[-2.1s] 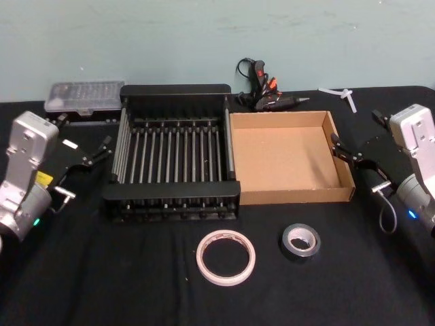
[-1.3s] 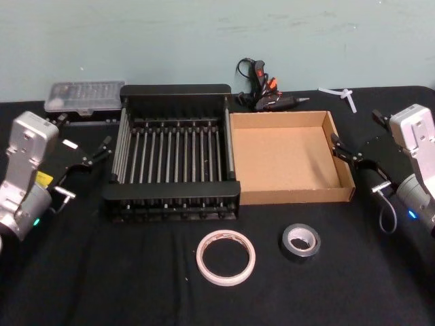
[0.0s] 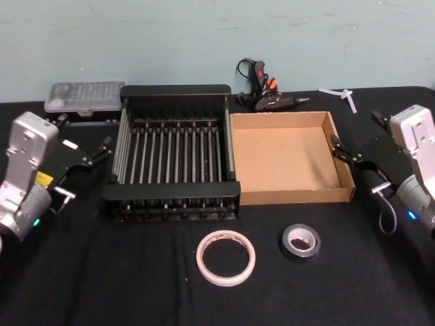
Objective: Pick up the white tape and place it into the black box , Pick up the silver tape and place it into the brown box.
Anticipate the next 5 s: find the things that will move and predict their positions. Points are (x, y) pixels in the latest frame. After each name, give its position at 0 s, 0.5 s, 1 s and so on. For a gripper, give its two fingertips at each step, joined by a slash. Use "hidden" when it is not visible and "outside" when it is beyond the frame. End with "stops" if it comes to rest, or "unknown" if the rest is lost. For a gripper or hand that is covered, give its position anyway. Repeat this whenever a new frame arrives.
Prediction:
silver tape roll: (301, 242) (301, 242) (301, 242) (301, 242) (301, 242) (301, 242) (301, 242) (302, 242) (303, 242) (305, 241) (306, 233)
robot's right gripper: (334, 132)/(372, 112) (326, 136)/(365, 116) (317, 150)/(355, 130) (309, 184)/(345, 163) (308, 217)/(342, 196) (303, 228)/(336, 206) (298, 232)/(331, 211) (298, 232)/(331, 212) (299, 232)/(330, 212) (306, 227)/(323, 216) (314, 223)/(319, 220)

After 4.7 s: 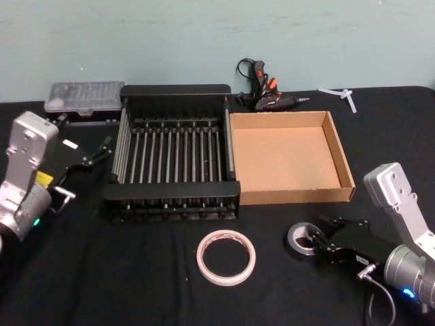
silver tape roll: (305, 241) (306, 228) (307, 214) (307, 195) (301, 156) (294, 138) (289, 142) (290, 146) (291, 151) stops
robot's right gripper: (310, 225)/(321, 218) (314, 223)/(319, 220) (315, 210)/(320, 207) (316, 174)/(321, 171) (313, 132)/(318, 129) (305, 117)/(310, 115) (296, 126)/(301, 124) (295, 129)/(299, 127) (288, 129)/(304, 123) (280, 132)/(311, 121) (279, 133)/(313, 120)

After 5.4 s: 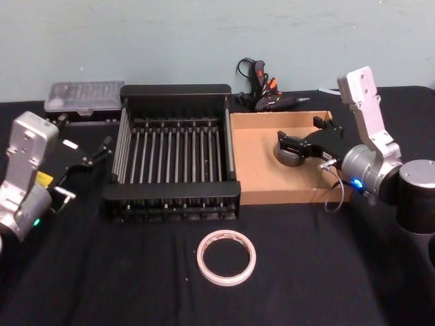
robot's right gripper: (280, 130)/(314, 117) (280, 136)/(313, 119) (269, 178)/(300, 153) (253, 226)/(282, 196) (236, 245)/(263, 214) (229, 250)/(255, 219) (227, 251)/(253, 221) (226, 252)/(252, 222) (226, 252)/(252, 222) (231, 246)/(247, 227) (238, 239)/(243, 234)

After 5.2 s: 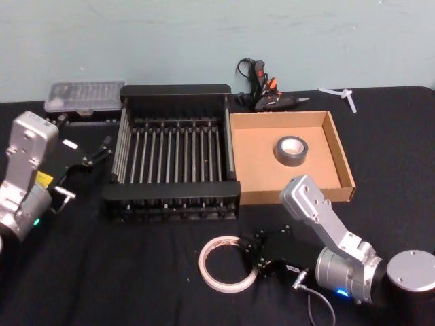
white tape roll: (228, 264) (230, 263) (229, 253) (227, 221) (217, 170) (200, 130) (188, 123) (190, 137) (194, 156) (196, 163) (196, 163)
robot's right gripper: (239, 238)/(243, 235) (240, 237)/(243, 234) (240, 227)/(242, 224) (239, 191)/(242, 187) (232, 143)/(235, 140) (217, 103)/(220, 101) (204, 102)/(208, 100) (205, 113)/(209, 111) (203, 114)/(210, 110) (195, 117)/(216, 105) (189, 121)/(222, 102)

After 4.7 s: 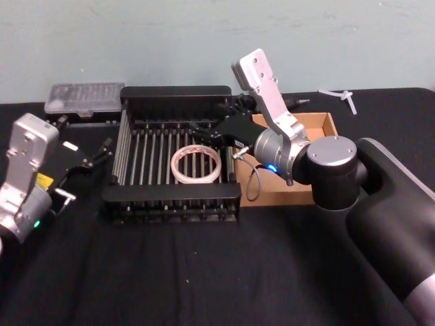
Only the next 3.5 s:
robot's right gripper: (192, 119)/(219, 103) (189, 121)/(222, 102) (197, 109)/(230, 91) (248, 85)/(285, 70) (301, 97)/(339, 86) (308, 119)/(345, 109) (305, 125)/(342, 115) (305, 124)/(342, 114)

